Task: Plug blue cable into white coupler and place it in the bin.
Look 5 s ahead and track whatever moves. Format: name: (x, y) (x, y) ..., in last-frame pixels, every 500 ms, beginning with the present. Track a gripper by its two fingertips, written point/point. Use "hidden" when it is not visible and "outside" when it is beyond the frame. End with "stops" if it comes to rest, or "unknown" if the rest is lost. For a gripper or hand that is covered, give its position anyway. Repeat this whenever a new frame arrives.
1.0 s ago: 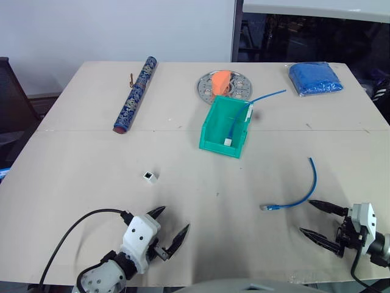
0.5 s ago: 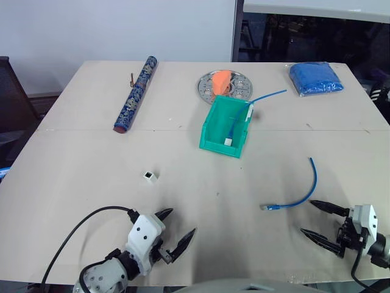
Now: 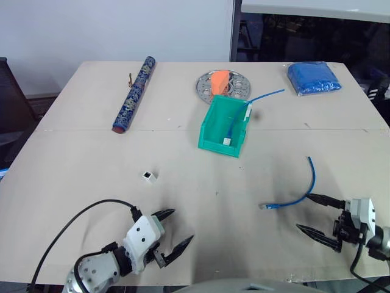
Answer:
blue ethernet cable: (301, 197) (300, 196) (292, 191) (280, 186) (267, 181) (268, 169) (281, 147) (287, 140) (292, 133) (301, 132) (297, 134)
left gripper: (175, 209)/(194, 235) (187, 190)/(195, 226) (193, 178)/(196, 215) (208, 173)/(209, 205) (223, 167)/(222, 196) (239, 167)/(238, 181) (253, 156)/(255, 160) (239, 147)/(247, 159) (226, 138)/(239, 157) (170, 142)/(195, 159) (140, 173)/(167, 180)
right gripper: (305, 195)/(296, 224) (274, 189)/(271, 210) (268, 195)/(264, 202) (277, 190)/(271, 206) (287, 186)/(277, 210) (288, 182)/(277, 207) (282, 177)/(272, 195) (276, 162)/(270, 173) (271, 146)/(267, 151) (274, 142)/(271, 146) (269, 146)/(266, 150)

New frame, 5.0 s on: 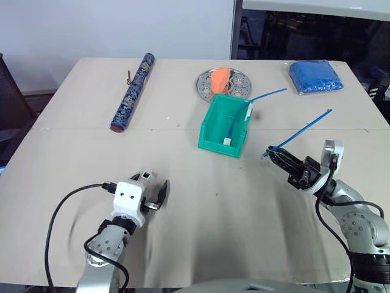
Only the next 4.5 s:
blue ethernet cable: (297, 134) (298, 135) (260, 123) (242, 132) (247, 136) (246, 136) (232, 134) (235, 114) (233, 94) (230, 101)
white coupler: (150, 178) (148, 173) (214, 170) (223, 175) (223, 175) (223, 175) (220, 174) (217, 149) (216, 124) (214, 128)
left gripper: (140, 173)/(167, 180) (147, 167)/(157, 170) (219, 168)/(222, 176) (226, 175)/(229, 183) (227, 175)/(230, 183) (226, 175)/(229, 183) (225, 175)/(227, 186) (207, 154)/(215, 173) (172, 136)/(194, 153) (169, 156)/(191, 172)
right gripper: (269, 146)/(266, 150) (270, 148)/(266, 151) (233, 150)/(230, 157) (220, 163)/(218, 170) (223, 165)/(221, 172) (224, 165)/(222, 171) (220, 162)/(218, 168) (221, 132)/(219, 137) (243, 100)/(234, 107) (277, 98)/(257, 110)

